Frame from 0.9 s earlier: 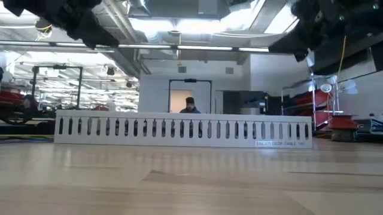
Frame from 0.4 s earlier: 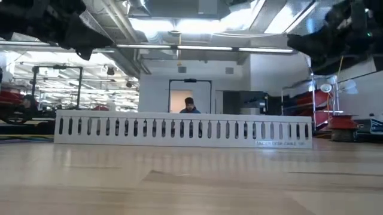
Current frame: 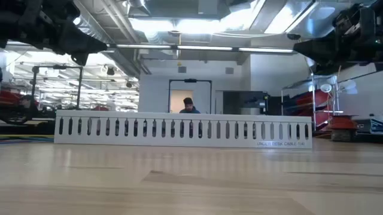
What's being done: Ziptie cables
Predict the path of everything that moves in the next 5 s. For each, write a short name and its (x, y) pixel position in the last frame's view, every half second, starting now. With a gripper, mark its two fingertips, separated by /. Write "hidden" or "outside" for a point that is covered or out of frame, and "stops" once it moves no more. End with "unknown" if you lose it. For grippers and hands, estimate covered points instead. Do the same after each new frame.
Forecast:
left gripper: (107, 48)/(107, 45) (99, 38)/(99, 35) (98, 42)/(98, 39) (97, 44)/(97, 42) (98, 47)/(98, 44) stops
right gripper: (293, 48)/(293, 46) (296, 56)/(296, 53) stops

